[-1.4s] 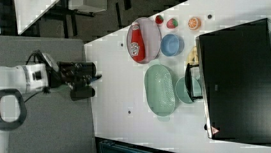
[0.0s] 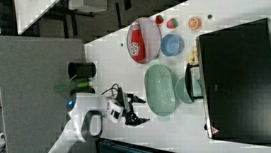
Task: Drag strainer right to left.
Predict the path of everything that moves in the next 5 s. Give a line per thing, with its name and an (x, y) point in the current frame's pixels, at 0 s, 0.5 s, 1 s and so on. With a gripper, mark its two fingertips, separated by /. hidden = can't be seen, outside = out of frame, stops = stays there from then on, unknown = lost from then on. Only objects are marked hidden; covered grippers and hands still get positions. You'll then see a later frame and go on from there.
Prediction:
green oval strainer: (160, 90) (160, 90) (159, 90) (156, 90) (150, 90) (144, 91) (137, 92) (128, 92) (122, 92) (115, 93) (111, 93)
black robot gripper: (146, 102)/(150, 120) (154, 89)/(157, 107) (159, 81)/(162, 98) (156, 83)/(159, 99) (149, 84)/(152, 99) (142, 84)/(144, 99) (134, 84)/(136, 99) (128, 85)/(129, 99) (121, 83)/(121, 97) (115, 86)/(116, 99) (106, 86)/(108, 99)

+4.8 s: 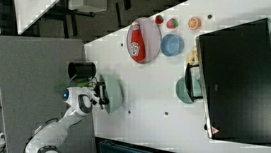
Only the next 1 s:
black robot gripper: (112, 87)/(113, 101) (96, 83)/(100, 97) (81, 78)/(87, 94)

